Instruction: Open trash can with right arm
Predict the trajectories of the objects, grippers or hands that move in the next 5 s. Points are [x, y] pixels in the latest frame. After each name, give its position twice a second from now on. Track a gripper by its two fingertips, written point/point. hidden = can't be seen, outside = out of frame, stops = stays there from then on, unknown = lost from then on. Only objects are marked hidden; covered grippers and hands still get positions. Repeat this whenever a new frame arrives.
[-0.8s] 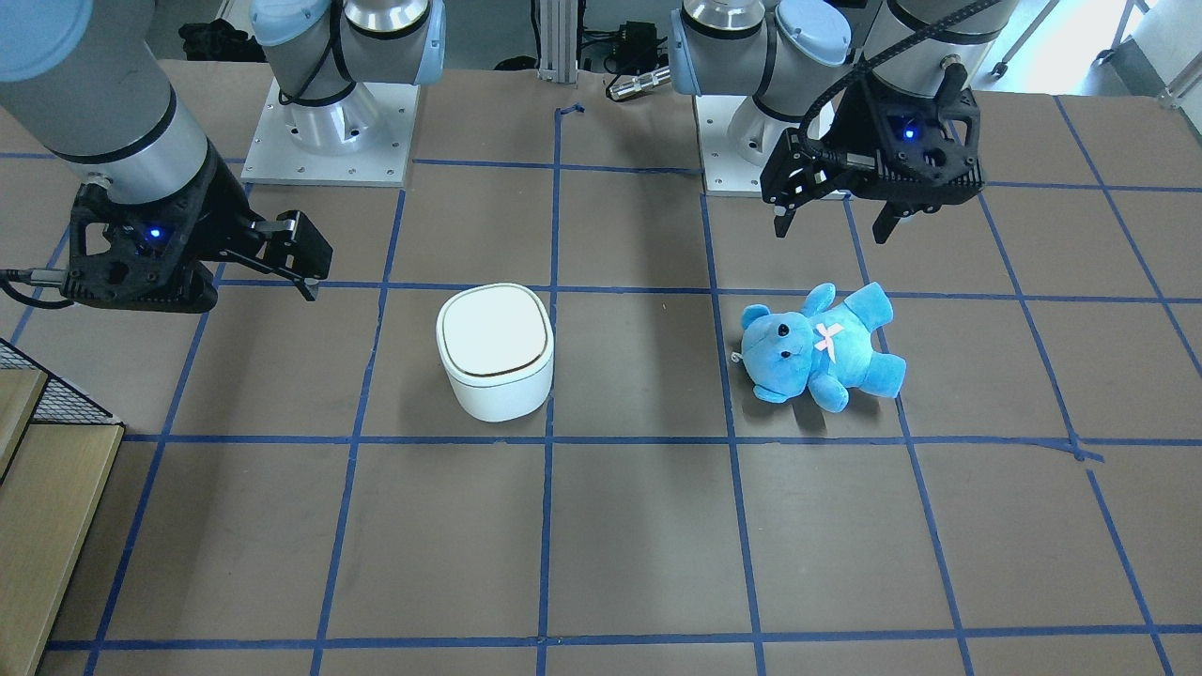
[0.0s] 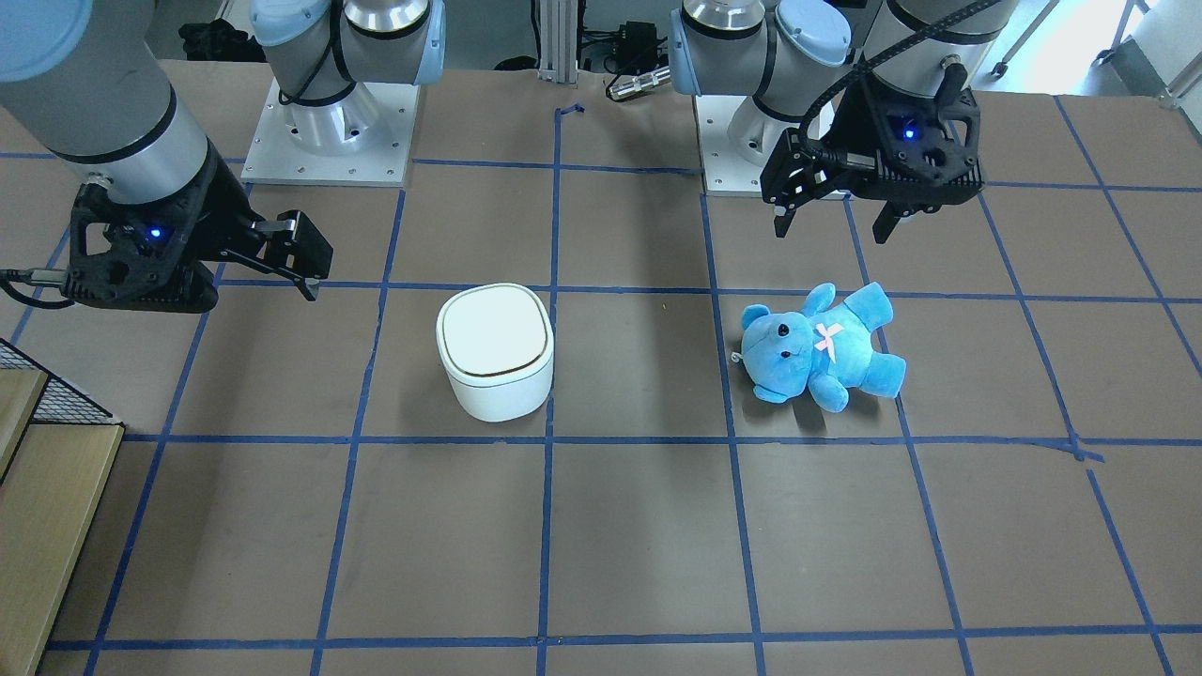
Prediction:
robot's right gripper: [308, 290]/[210, 284] [311, 287]/[214, 281] [362, 287]/[268, 274] [442, 290]/[366, 275] [475, 286]/[470, 285] [484, 289]/[484, 289] [481, 297]/[480, 297] [477, 312]/[476, 312] [475, 316]/[475, 316] [473, 314]/[473, 314] [461, 293]/[460, 293]

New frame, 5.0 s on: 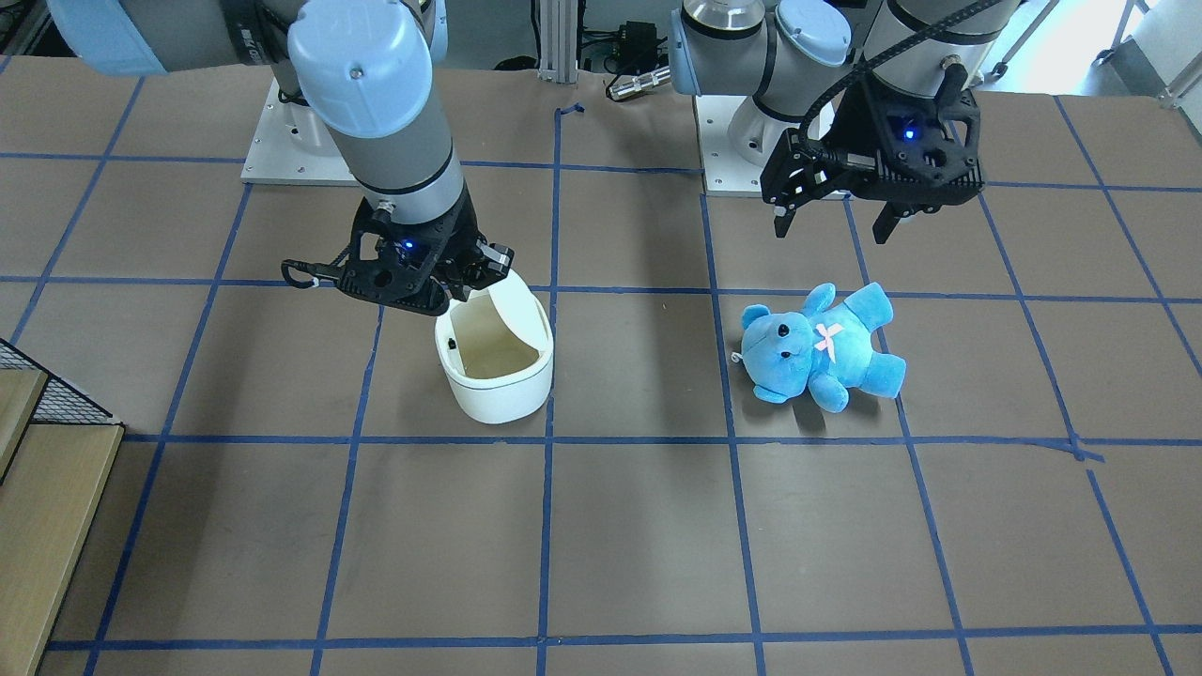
robot's right gripper: [460, 293]/[459, 293] [411, 295]/[389, 292] [365, 304]/[273, 300] [312, 307]/[209, 314] [300, 309]/[197, 311] [291, 309]/[190, 304] [307, 305]/[208, 300] [313, 287]/[214, 283] [312, 253]/[213, 247] stops

